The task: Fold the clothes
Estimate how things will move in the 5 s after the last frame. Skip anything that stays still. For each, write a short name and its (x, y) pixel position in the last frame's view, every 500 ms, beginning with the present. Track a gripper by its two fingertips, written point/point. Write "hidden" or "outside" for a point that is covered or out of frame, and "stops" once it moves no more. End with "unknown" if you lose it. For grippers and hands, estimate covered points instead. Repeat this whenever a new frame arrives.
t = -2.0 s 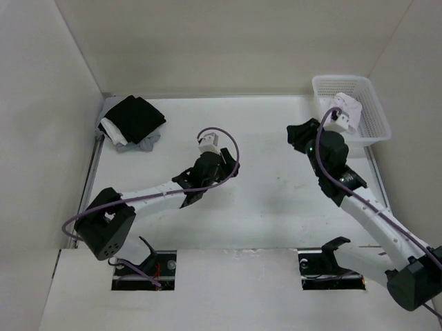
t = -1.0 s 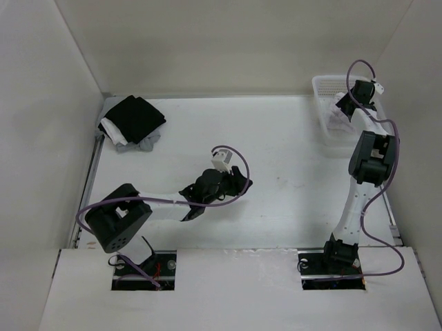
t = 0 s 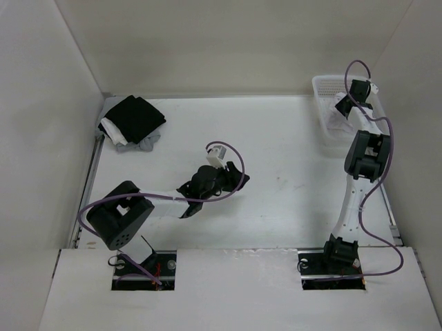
white tank top: (345, 113) (332, 113) (275, 150) (237, 179) (239, 132) (240, 174) (240, 174) (240, 174) (240, 174) (240, 174) (248, 173)
robot's left gripper: (241, 175)/(248, 176) (239, 175)/(246, 176) (206, 155)/(213, 153) (191, 166)/(198, 163) (187, 162)/(193, 158) (188, 173)/(195, 170) (206, 184)/(214, 182) (207, 181)/(215, 178) stops
robot's right gripper: (341, 109)/(341, 109) (350, 65)/(350, 65) (316, 78)/(316, 78) (241, 118)/(241, 118) (250, 70)/(250, 70) (273, 197)/(275, 198) (253, 207)/(254, 207) (236, 217)/(239, 216) (240, 218)/(243, 218) (241, 215)/(241, 215) (256, 187)/(256, 187)

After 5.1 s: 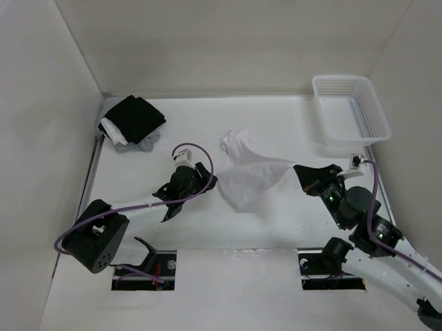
white tank top: (249, 173) (251, 178) (250, 177) (248, 179) (244, 181) (241, 182) (241, 182) (241, 182) (238, 166) (235, 161) (233, 163)
robot's left gripper: (207, 181)/(216, 178) (225, 188)/(233, 187) (221, 175)/(224, 175) (215, 188)/(226, 187) (220, 189)/(222, 189) (200, 195)/(204, 194) (204, 215)/(211, 213) (210, 212)/(212, 211) (201, 178)/(202, 177) (137, 108)/(138, 108) (170, 100)/(172, 99)
robot's right gripper: (294, 165)/(294, 165) (295, 177)/(295, 177) (292, 177)/(292, 177) (288, 185)/(288, 185) (286, 185)/(286, 185) (285, 188)/(285, 188) (285, 188)/(285, 188) (285, 187)/(285, 187) (287, 181)/(287, 181) (343, 116)/(343, 116) (288, 80)/(288, 80)

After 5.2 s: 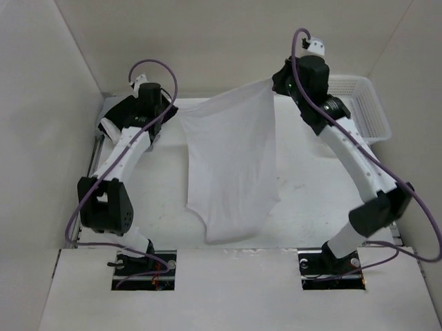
white tank top: (233, 163) (230, 64) (235, 128) (234, 175) (235, 162) (237, 147) (238, 141) (238, 141) (238, 141) (237, 144) (234, 164)
robot's left gripper: (174, 107)/(175, 106) (150, 24)/(152, 23) (179, 139)/(181, 138) (180, 196)/(182, 195) (188, 139)/(189, 138) (204, 97)/(209, 94) (188, 161)/(194, 156) (192, 157)/(195, 155) (193, 157)/(194, 156) (192, 156)/(193, 155) (161, 126)/(162, 126)
robot's right gripper: (275, 74)/(275, 74) (300, 12)/(300, 12) (277, 156)/(277, 156) (269, 241)/(269, 241) (282, 160)/(282, 160) (282, 106)/(285, 109) (276, 156)/(276, 156) (276, 168)/(281, 172) (274, 171)/(275, 172) (276, 168)/(276, 168) (302, 154)/(302, 154)

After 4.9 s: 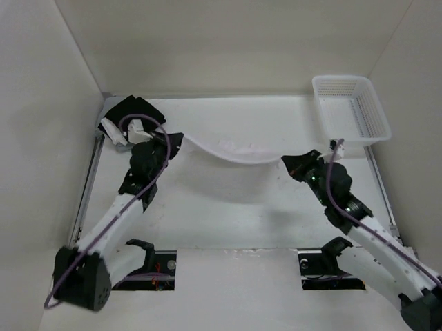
white tank top: (235, 152) (231, 177) (229, 179) (230, 184) (230, 192) (229, 194) (231, 193) (236, 192) (247, 191) (240, 194) (235, 194)
robot's left gripper: (181, 134)/(182, 133) (165, 132)/(166, 131) (181, 143)/(182, 142) (177, 154)/(178, 153) (175, 181)/(176, 180) (173, 198)/(176, 195) (171, 196)/(175, 193) (182, 196)/(186, 193) (197, 192)/(201, 189) (191, 182)/(195, 180) (189, 186)/(194, 183)
robot's right gripper: (283, 156)/(283, 156) (292, 156)/(292, 156) (275, 145)/(275, 145) (283, 165)/(283, 165) (281, 191)/(281, 191) (278, 205)/(282, 208) (274, 198)/(277, 201) (284, 185)/(284, 185) (278, 175)/(278, 175) (231, 178)/(231, 178) (218, 184)/(220, 184)

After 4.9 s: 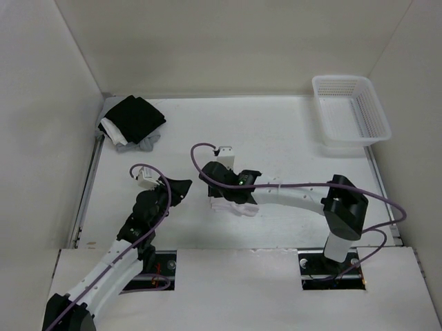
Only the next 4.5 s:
robot's left gripper: (186, 183)/(190, 180) (214, 192)/(219, 190) (218, 200)/(222, 199) (230, 197)/(234, 196) (254, 202)/(260, 202) (254, 201)/(259, 201) (252, 204)/(257, 204) (224, 168)/(230, 167) (201, 179)/(208, 177) (174, 187)/(183, 182)
robot's right gripper: (212, 186)/(218, 186) (228, 174)/(228, 174) (219, 174)/(219, 174) (233, 166)/(233, 166) (260, 176)/(264, 179) (253, 174)/(255, 176) (249, 159)/(250, 160) (235, 176)/(235, 176) (238, 173)/(240, 174) (274, 148)/(279, 150)

